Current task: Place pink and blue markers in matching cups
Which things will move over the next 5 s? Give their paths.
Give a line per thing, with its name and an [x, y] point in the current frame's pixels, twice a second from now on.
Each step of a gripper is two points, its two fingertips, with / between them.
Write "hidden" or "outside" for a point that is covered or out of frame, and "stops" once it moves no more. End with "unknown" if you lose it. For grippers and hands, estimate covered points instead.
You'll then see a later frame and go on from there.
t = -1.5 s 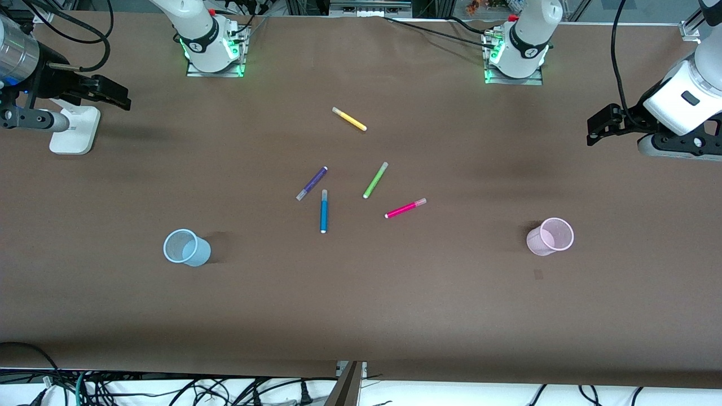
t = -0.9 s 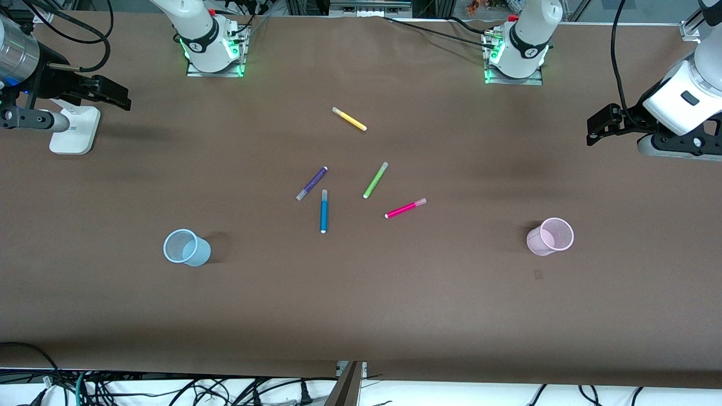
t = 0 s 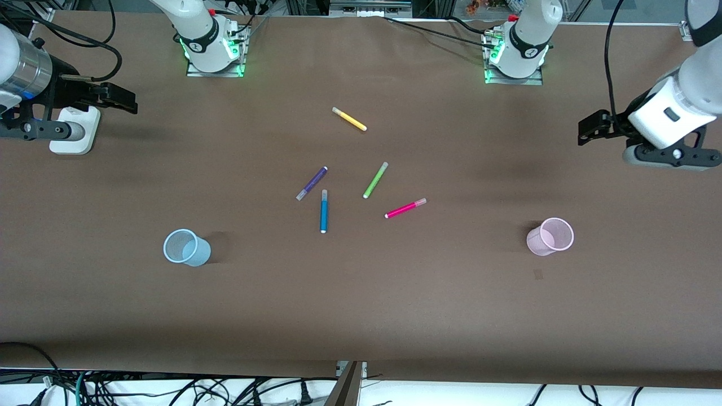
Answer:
pink marker: [405, 209] [405, 209] [405, 209] [405, 209] [405, 209] [405, 209] [409, 209] [419, 208] [466, 209] [527, 207] [565, 216]
robot's left gripper: [581, 141]/[625, 145] [548, 142]/[588, 154] [494, 164]/[522, 189] [444, 193]/[462, 220] [423, 195]/[437, 221] [414, 196]/[425, 219] [414, 201]/[419, 212] [431, 199]/[433, 204] [479, 197]/[482, 203] [541, 193]/[545, 198] [591, 210]/[595, 216]
robot's right gripper: [89, 107]/[134, 110] [138, 127]/[181, 130] [211, 163]/[249, 168] [254, 184]/[288, 189] [284, 198]/[315, 203] [301, 203]/[330, 208] [306, 211]/[335, 212] [308, 216]/[337, 216] [317, 218]/[331, 218] [318, 219]/[323, 219] [288, 214]/[294, 215]

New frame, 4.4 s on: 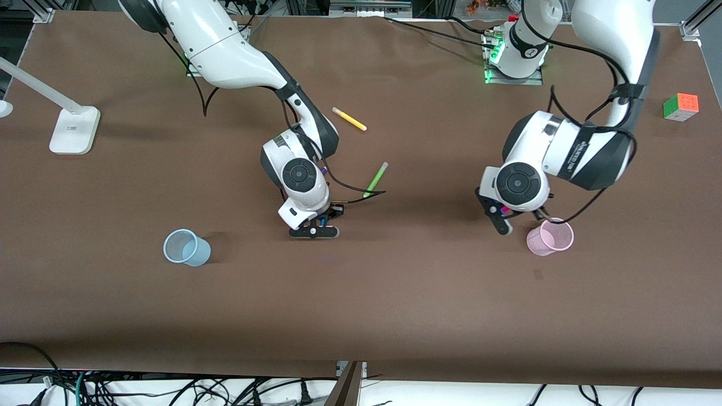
blue marker: [322, 211] hidden [238, 204] [199, 207] [170, 214] [171, 223] [179, 231] [187, 240] stops
pink marker: [519, 206] [563, 214] [574, 229] [558, 236] stops
robot's left gripper: [530, 193]/[534, 198] [586, 206]/[589, 212] [591, 221]/[594, 227] [584, 220]/[590, 235] [577, 210]/[595, 242] [560, 202]/[592, 228] [590, 193]/[631, 211] [612, 178]/[658, 179] [613, 157]/[660, 158] [605, 156]/[652, 158] [606, 156]/[652, 158]
robot's right gripper: [319, 219]/[325, 219] [295, 215]/[301, 215] [242, 214]/[248, 215] [194, 214]/[199, 216] [165, 219]/[168, 222] [170, 226]/[172, 229] [177, 230]/[179, 232] [176, 230]/[179, 236] [175, 230]/[178, 237] [130, 187]/[136, 193] [81, 112]/[99, 117]

